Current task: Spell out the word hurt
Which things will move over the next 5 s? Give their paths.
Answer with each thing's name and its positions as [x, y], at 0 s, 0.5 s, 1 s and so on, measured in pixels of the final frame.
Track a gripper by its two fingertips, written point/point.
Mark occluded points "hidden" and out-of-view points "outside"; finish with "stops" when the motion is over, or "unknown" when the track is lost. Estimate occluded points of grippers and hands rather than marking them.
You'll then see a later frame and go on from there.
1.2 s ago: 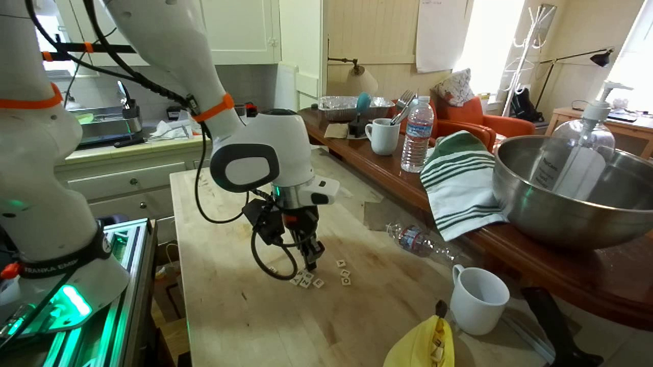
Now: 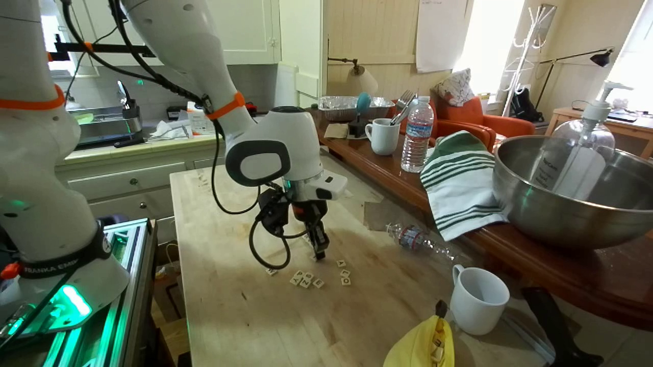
gripper: [321, 257]/[320, 257] [324, 253]/[324, 253] [325, 251]/[325, 251] [325, 250]/[325, 249] [325, 249]/[325, 249] [325, 249]/[325, 249] [325, 249]/[325, 249] [325, 249]/[325, 249] [325, 246]/[325, 246] [324, 236]/[324, 236] [319, 231]/[312, 221]

